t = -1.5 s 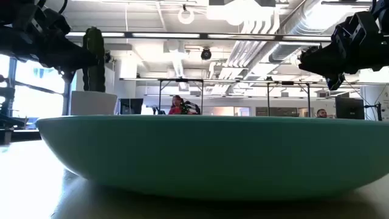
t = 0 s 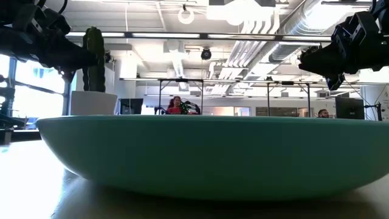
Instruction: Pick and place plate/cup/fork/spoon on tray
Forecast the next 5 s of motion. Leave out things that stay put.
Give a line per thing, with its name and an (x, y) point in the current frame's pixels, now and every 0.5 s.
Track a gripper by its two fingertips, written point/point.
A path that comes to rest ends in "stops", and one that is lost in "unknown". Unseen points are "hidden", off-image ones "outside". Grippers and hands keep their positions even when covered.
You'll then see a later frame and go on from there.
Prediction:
robot's left gripper: (96, 61)/(94, 58) (96, 61)/(94, 58) (96, 61)/(94, 58) (96, 61)/(94, 58) (96, 61)/(94, 58) (98, 54)/(96, 50) (99, 55)/(97, 51) (93, 32)/(90, 27) outside outside outside

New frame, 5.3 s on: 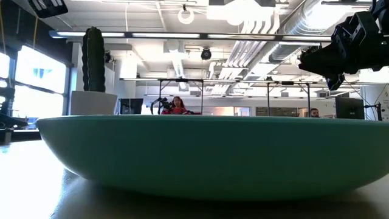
green translucent cup: hidden hidden hidden hidden (1, 46) (4, 65) (29, 64) (89, 46) (160, 36) (160, 54) (153, 71)
robot's left gripper: outside outside outside outside outside outside (23, 51)/(23, 51) (98, 27)/(98, 27) (144, 20)/(144, 20) (146, 48)/(146, 48) (140, 59)/(140, 59)

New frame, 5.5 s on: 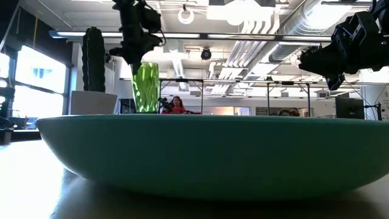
green translucent cup: (146, 88) (146, 101) (147, 104) (147, 105) (146, 107) (146, 109) stops
robot's left gripper: (136, 73)/(136, 73) (137, 86)/(137, 86) (137, 87)/(137, 87) (137, 91)/(137, 91) (137, 92)/(138, 92) (135, 92)/(139, 92) (134, 84)/(138, 84) (142, 61)/(145, 60) (165, 25)/(168, 21) (169, 4)/outside outside
robot's right gripper: (300, 63)/(299, 68) (300, 63)/(299, 68) (300, 63)/(299, 68) (300, 63)/(299, 68) (300, 63)/(299, 67) (300, 63)/(299, 68) (300, 63)/(299, 68) (300, 63)/(299, 68) (300, 63)/(299, 68) (300, 63)/(299, 68) (300, 53)/(298, 59)

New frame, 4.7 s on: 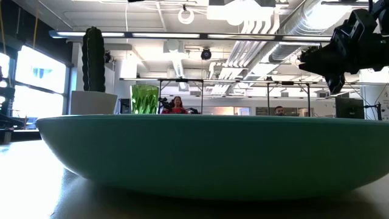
teal plate: (220, 155) (220, 155) (220, 155) (220, 155) (220, 155) (220, 155) (220, 155) (220, 155) (220, 154) (221, 149) (209, 137)
robot's left gripper: outside outside outside (153, 3)/outside (146, 11)/(147, 5) (132, 10)/(132, 4) (129, 7)/(129, 1) stops
robot's right gripper: (300, 62)/(299, 68) (299, 44)/(298, 50) outside/(307, 9) outside/(290, 8) outside/(266, 13) (259, 21)/(264, 39) (274, 68)/(281, 80) (265, 102)/(273, 112) (265, 136)/(274, 143) (270, 141)/(270, 141) (264, 137)/(264, 137)

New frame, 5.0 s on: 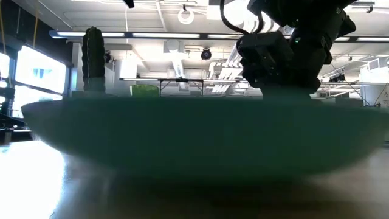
teal plate: (207, 135) (173, 57) (181, 75) (196, 87) (200, 96) (202, 104) (193, 122) (189, 128) stops
robot's left gripper: (130, 7)/(129, 1) (130, 7)/(129, 1) (132, 10)/(132, 4) (139, 17)/(141, 12) (142, 25)/(145, 21) (142, 30)/(145, 27) stops
robot's right gripper: (262, 136)/(262, 136) (239, 106)/(239, 107) (227, 95)/(227, 95) (230, 100)/(230, 100) (230, 81)/(230, 81) (231, 104)/(231, 104) (226, 122)/(226, 122) (224, 127)/(224, 127) (227, 129)/(227, 129) (228, 136)/(228, 136) (228, 135)/(228, 135)

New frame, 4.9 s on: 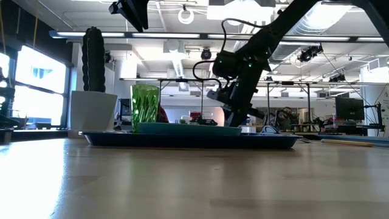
robot's right gripper: (228, 135)/(228, 135) (227, 135)/(232, 137) (227, 132)/(233, 134) (226, 121)/(231, 122) (239, 107)/(243, 106) (282, 118)/(284, 115) (307, 117)/(310, 116) (326, 128)/(329, 127) (325, 128)/(329, 128) (332, 137)/(335, 135) (335, 143)/(339, 141)

